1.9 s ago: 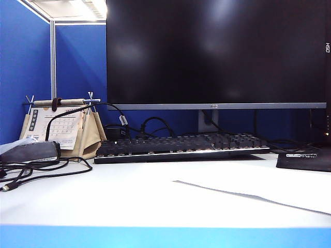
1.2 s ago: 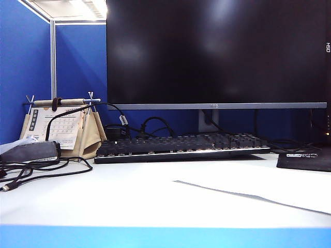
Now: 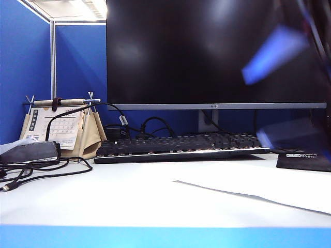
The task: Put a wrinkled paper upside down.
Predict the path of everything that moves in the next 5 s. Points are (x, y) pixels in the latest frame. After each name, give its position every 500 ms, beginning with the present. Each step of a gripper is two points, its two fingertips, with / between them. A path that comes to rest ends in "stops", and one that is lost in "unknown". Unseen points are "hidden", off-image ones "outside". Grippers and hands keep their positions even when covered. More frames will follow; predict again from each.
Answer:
robot's left gripper: outside (2, 161)/(2, 161) (13, 164)/(13, 164) (19, 155)/(19, 155) (26, 147)/(26, 147) (25, 144)/(25, 144) (29, 140)/(29, 140) (29, 140)/(29, 140) (30, 138)/(30, 138) (28, 145)/(28, 145) (27, 147)/(27, 147)
robot's right gripper: (249, 77)/(266, 136) (254, 144)/(276, 205) (233, 153)/(238, 208) (256, 153)/(259, 199) (236, 92)/(230, 132) (254, 84)/(254, 125) (206, 30)/(210, 57) (229, 58)/(249, 61) (250, 79)/(269, 78) (227, 153)/(242, 142) (252, 202)/(263, 182)

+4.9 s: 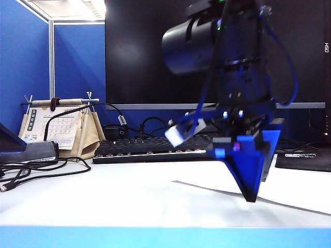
wrinkled white paper sheet: (274, 184) (277, 183) (282, 181) (284, 174) (284, 160) (280, 156) (235, 100) (200, 73) (178, 78) (193, 134) (192, 171)
robot's left gripper: (27, 147)/(27, 147) (27, 147)/(27, 147) (28, 147)/(28, 147) (28, 147)/(28, 147) (32, 147)/(32, 147) (35, 139)/(35, 139) (35, 139)/(35, 139) (38, 130)/(38, 130) (40, 124)/(40, 124) (40, 123)/(40, 123) (44, 122)/(44, 122)
robot's right gripper: (251, 202)/(263, 182) (249, 207)/(258, 184) (280, 207)/(287, 183) (298, 208)/(306, 184) (322, 195)/outside (319, 190)/(323, 183) (241, 94)/(241, 94) outside (187, 57)/(188, 57) (210, 108)/(211, 108) (212, 154)/(218, 161)

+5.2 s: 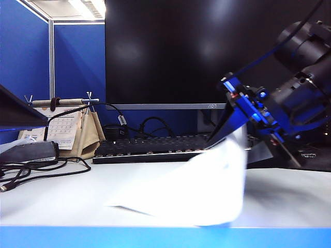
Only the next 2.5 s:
wrinkled white paper sheet: (190, 185) (159, 187) (149, 187) stops
robot's left gripper: (48, 122)/(48, 122) (49, 121)/(49, 121) (31, 93)/(31, 93) outside outside unknown
robot's right gripper: (208, 149)/(229, 170) (249, 129)/(264, 143) outside outside outside unknown

